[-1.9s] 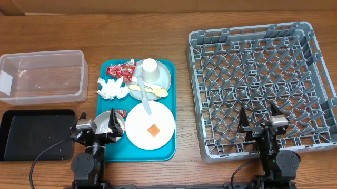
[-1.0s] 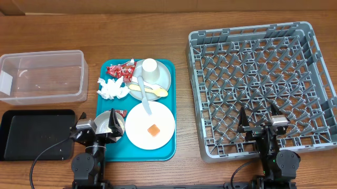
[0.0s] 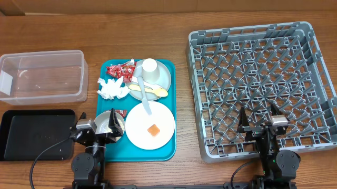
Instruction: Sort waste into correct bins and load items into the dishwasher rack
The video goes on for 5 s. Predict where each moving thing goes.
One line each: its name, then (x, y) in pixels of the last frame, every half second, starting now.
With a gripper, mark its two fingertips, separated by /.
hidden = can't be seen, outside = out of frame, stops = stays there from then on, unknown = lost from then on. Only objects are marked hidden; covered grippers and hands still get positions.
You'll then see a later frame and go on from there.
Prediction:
robot's left gripper: (85, 113)/(112, 109) (118, 114)/(135, 117) (120, 118)/(140, 131) (95, 124)/(123, 123) (100, 128)/(127, 119) (101, 132)/(130, 124) (105, 123)/(130, 116) (115, 135)/(137, 128) (119, 133)/(129, 131) (122, 132)/(126, 131) (123, 131)/(123, 131)

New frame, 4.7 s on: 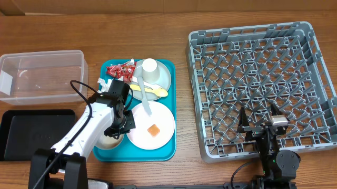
white bowl: (108, 133) (106, 129) (104, 124) (81, 118) (60, 117) (49, 117) (43, 118) (37, 117) (32, 115) (29, 115) (45, 104)
white rice: (109, 134) (107, 130) (105, 126) (83, 120) (60, 120) (50, 122) (46, 126) (48, 133) (50, 138) stops
robot's left gripper: (123, 131)/(125, 131) (123, 132)/(123, 132) (119, 120)/(119, 120) (97, 108)/(97, 108) (68, 105)/(68, 105) (50, 104)/(50, 104) (42, 110)/(42, 110) (33, 114)/(33, 113) (31, 112)/(31, 112) (24, 116)/(24, 116) (25, 117)/(25, 117)

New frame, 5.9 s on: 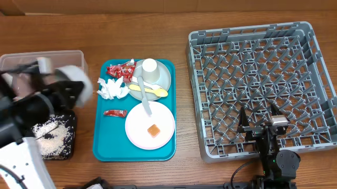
white bowl: (73, 86) (100, 104) (101, 120) (103, 134) (108, 134) stops
robot's left gripper: (80, 83)/(80, 83) (113, 102)/(113, 102) (114, 125)/(114, 125) (116, 128)/(116, 128) (113, 129)/(116, 128) (103, 117)/(114, 112) (62, 112)/(92, 97) (41, 123)/(64, 98) stops
robot's right gripper: (242, 107)/(271, 104) (242, 107)/(271, 104) (242, 107)/(271, 104) (242, 107)/(271, 104) (242, 107)/(271, 104) (242, 107)/(271, 104) (237, 108)/(266, 101) (218, 147)/(229, 118) (230, 123)/(245, 98) (193, 74)/(214, 60) (132, 109)/(155, 96)

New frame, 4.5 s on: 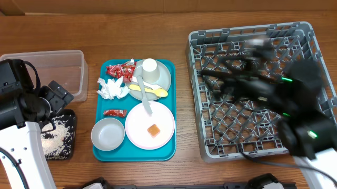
white bowl: (108, 134) (108, 134) (108, 134) (108, 134) (108, 134) (108, 134) (114, 131) (159, 81) (216, 35) hidden (288, 53)
robot's right gripper: (193, 74)/(214, 60) (132, 109)/(155, 96) (112, 138)/(133, 122) (114, 140)/(130, 130) (118, 138)/(128, 133) (121, 138)/(126, 135) (127, 126)/(128, 126) (167, 75)/(167, 75) (282, 38)/(282, 38) (303, 50)/(303, 50) (286, 61)/(286, 61)

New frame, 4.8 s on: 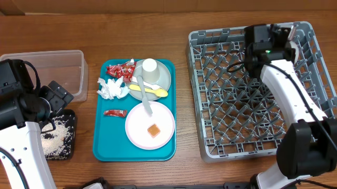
white bowl: (288, 53) (287, 53) (287, 54) (286, 54) (286, 54) (288, 56) (276, 59) (264, 62) (257, 62) stops
robot's right gripper: (294, 57)/(294, 57) (274, 61)/(274, 61) (288, 55)/(288, 55) (290, 59)/(291, 59) (291, 55)/(292, 55) (288, 55)/(290, 55) (251, 72)/(267, 66) (259, 36)/(271, 41) (267, 61)/(268, 62) (252, 60)/(253, 60) (240, 44)/(259, 54)

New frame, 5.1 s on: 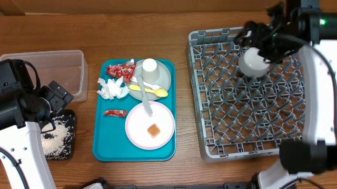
robot's left gripper: (42, 123)/(65, 98) (42, 123)/(65, 97) (42, 123)/(65, 98) (50, 118)/(71, 92) (86, 128)/(110, 109) (106, 135)/(130, 122) (114, 140)/(138, 131) (120, 138)/(131, 134) (121, 139)/(130, 136) (114, 133)/(127, 129) (152, 132)/(173, 136)
robot's right gripper: (230, 43)/(255, 53) (209, 45)/(238, 50) (268, 48)/(298, 61) (273, 48)/(303, 62) stops

